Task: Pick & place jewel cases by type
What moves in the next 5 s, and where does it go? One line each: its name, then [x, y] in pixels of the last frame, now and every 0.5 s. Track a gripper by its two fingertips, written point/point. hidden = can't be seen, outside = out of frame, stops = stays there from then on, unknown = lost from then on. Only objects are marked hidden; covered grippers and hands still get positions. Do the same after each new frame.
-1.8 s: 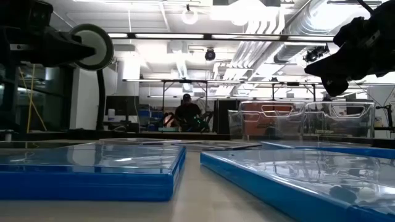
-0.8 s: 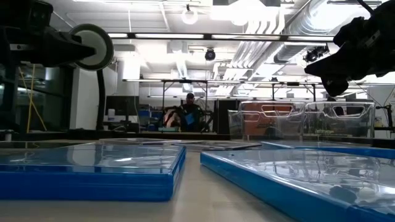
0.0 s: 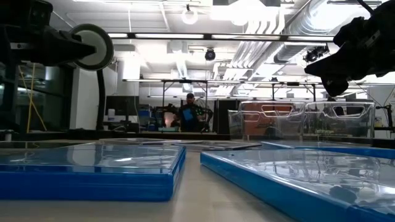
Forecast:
robot's left gripper: [95, 35]/[95, 35] [97, 33]/[97, 33] [100, 15]/[100, 15] [102, 4]/[102, 4] outside outside outside outside [108, 56]/[108, 56] [99, 79]/[107, 69] [108, 101]/[118, 88]
robot's right gripper: [307, 71]/[307, 71] [307, 71]/[307, 71] [307, 71]/[307, 71] [307, 70]/[307, 70] [302, 38]/[302, 38] outside outside outside [212, 24]/[212, 24] [203, 52]/[203, 52] [190, 76]/[200, 86]

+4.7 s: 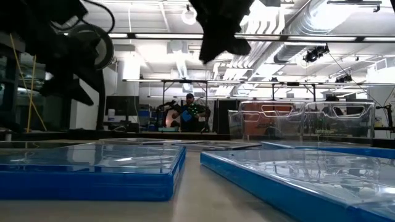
robot's left gripper: [97, 93]/[107, 81] [110, 108]/[118, 94] [108, 126]/[116, 114] [107, 129]/[115, 119] [107, 129]/[115, 120] [106, 129]/[114, 120] [106, 129]/[114, 120] [107, 133]/[114, 126] [107, 134]/[113, 129] [101, 136]/[106, 127] [90, 138]/[94, 127]
robot's right gripper: [203, 62]/[206, 65] [178, 75]/[189, 88] [183, 87]/[193, 99] [175, 86]/[186, 100] [159, 108]/[171, 121] [173, 112]/[184, 119] [174, 121]/[183, 125] [169, 134]/[178, 139] [165, 138]/[175, 144] [164, 140]/[174, 146] [179, 150]/[192, 156]

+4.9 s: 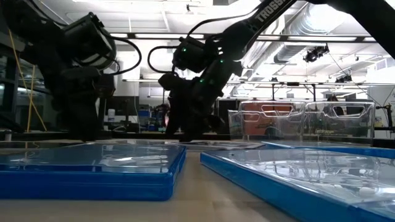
clear CD jewel case: [222, 146] [229, 146] [236, 146] [241, 147] stops
blue Blu-ray case: [333, 149] [338, 149] [342, 149] stops
robot's left gripper: [90, 138]/[94, 127] [90, 137]/[94, 126] [92, 137]/[94, 127] [93, 136]/[91, 128] [100, 135]/[97, 129] [105, 131]/[106, 123] [109, 137]/[115, 126] [100, 142]/[109, 131] [90, 144]/[99, 129] [95, 148]/[105, 132] [100, 147]/[109, 131]
robot's right gripper: [176, 147]/[188, 154] [189, 156]/[204, 161] [192, 159]/[210, 164] [173, 154]/[194, 162] [169, 149]/[189, 159] [167, 147]/[187, 157] [168, 147]/[188, 157] [169, 148]/[188, 157] [169, 148]/[189, 158] [170, 147]/[189, 156] [164, 131]/[181, 141]

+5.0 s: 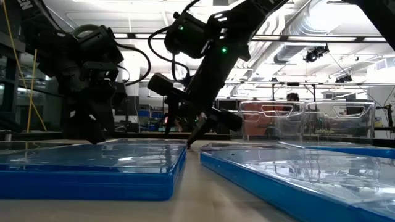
clear CD jewel case: [143, 142] [144, 139] [141, 141] [141, 140] [154, 130] [171, 127] [169, 143] stops
robot's left gripper: [100, 147]/[109, 131] [102, 146]/[110, 131] [103, 146]/[110, 131] [104, 145]/[111, 130] [107, 144]/[113, 129] [121, 138]/[128, 122] [127, 136]/[135, 123] [129, 139]/[137, 127] [131, 142]/[140, 130] stops
robot's right gripper: [164, 131]/[181, 141] [159, 123]/[177, 134] [162, 126]/[180, 137] [162, 125]/[180, 137] [153, 90]/[168, 104] [142, 64]/[155, 81] [181, 107]/[198, 115] [193, 126]/[210, 131] [192, 142]/[209, 148] [190, 148]/[206, 157] [184, 132]/[199, 142]

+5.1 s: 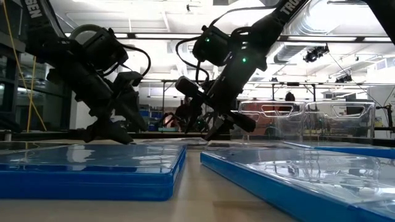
clear CD jewel case: [169, 142] [170, 141] [167, 125] [161, 117] [161, 117] [160, 113] [164, 115] [166, 116] [165, 115] [169, 109] [176, 81]
robot's left gripper: [131, 144]/[143, 129] [132, 143]/[143, 129] [132, 143]/[143, 129] [132, 143]/[144, 128] [133, 143]/[144, 128] [139, 138]/[149, 123] [142, 136]/[152, 120] [142, 135]/[151, 120] [142, 135]/[150, 121] [144, 133]/[149, 122] [155, 104]/[157, 93]
robot's right gripper: [183, 130]/[198, 140] [181, 124]/[196, 134] [175, 99]/[188, 112] [165, 86]/[176, 101] [166, 88]/[178, 103] [160, 82]/[171, 98] [161, 93]/[174, 108] [167, 99]/[174, 107] [170, 102]/[172, 104] [170, 102]/[171, 103] [185, 77]/[185, 78]

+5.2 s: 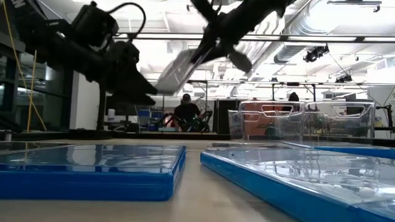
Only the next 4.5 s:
clear CD jewel case: [179, 70] [202, 21] [216, 0] hidden hidden hidden hidden hidden [303, 34] [312, 81]
robot's left gripper: [158, 90]/[160, 78] [159, 79]/[160, 67] [159, 80]/[161, 69] [158, 81]/[162, 70] [158, 81]/[162, 70] [158, 81]/[162, 70] [158, 81]/[162, 70] [155, 86]/[160, 75] [153, 89]/[158, 79] [153, 90]/[158, 80]
robot's right gripper: [192, 58]/[193, 59] [216, 7]/[216, 8] outside outside outside outside outside outside [319, 29]/[319, 29] [324, 73]/[325, 73]

